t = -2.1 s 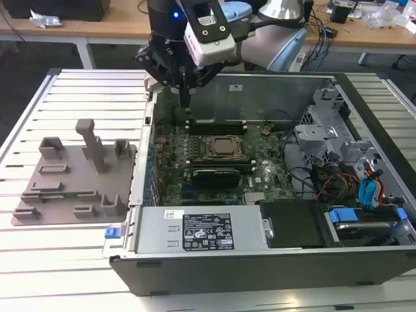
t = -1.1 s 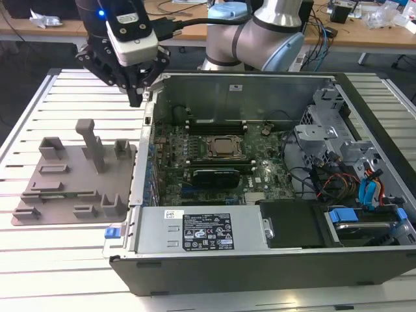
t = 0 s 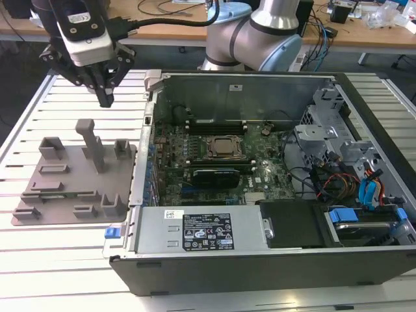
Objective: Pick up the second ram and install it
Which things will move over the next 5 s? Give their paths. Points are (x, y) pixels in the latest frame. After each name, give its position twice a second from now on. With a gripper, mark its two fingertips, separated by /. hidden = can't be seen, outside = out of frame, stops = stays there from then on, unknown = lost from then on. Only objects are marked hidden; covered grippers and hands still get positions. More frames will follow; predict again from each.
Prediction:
black two-finger gripper: (104, 107)/(109, 106) (87, 107)/(92, 107) (71, 108)/(76, 107) (54, 109)/(59, 108) (34, 110)/(39, 108) (17, 111)/(22, 110) (6, 113)/(11, 112) (16, 115)/(21, 114) (19, 119)/(24, 118) (18, 124)/(23, 123) (18, 124)/(23, 123)

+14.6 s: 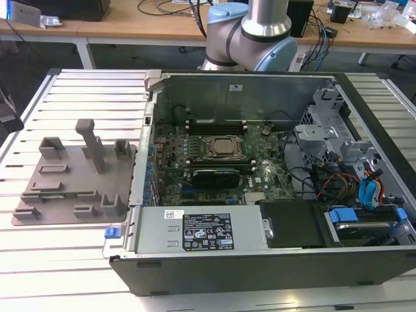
black two-finger gripper: (16, 131)/(19, 127) (16, 131)/(20, 127) (16, 131)/(20, 127) (16, 130)/(21, 126) (17, 129)/(21, 125) (17, 129)/(22, 125) (15, 131)/(23, 124) (20, 136)/(28, 128) (26, 142)/(33, 133) (31, 145)/(39, 137) (33, 148)/(41, 140)

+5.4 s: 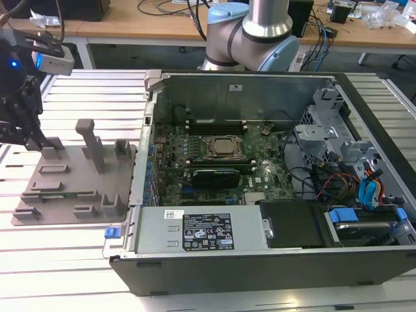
black two-finger gripper: (35, 150)/(43, 142) (37, 152)/(44, 144) (38, 154)/(45, 147) (39, 156)/(47, 149) (41, 159)/(48, 151) (42, 161)/(49, 153) (43, 163)/(50, 156) (44, 166)/(51, 159) (46, 168)/(52, 161) (47, 170)/(54, 163) (49, 173)/(55, 165)

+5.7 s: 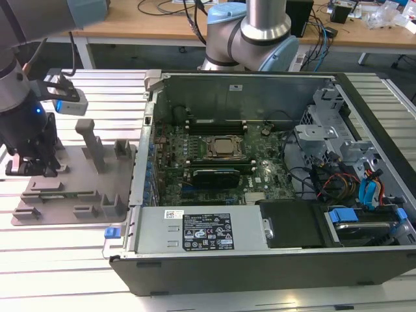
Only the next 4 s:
black two-finger gripper: (51, 176)/(57, 168) (52, 177)/(58, 169) (53, 181)/(59, 173) (54, 190)/(59, 182) (56, 194)/(61, 187) (57, 198)/(62, 190) (58, 199)/(63, 191) (59, 199)/(63, 192) (60, 198)/(62, 194)

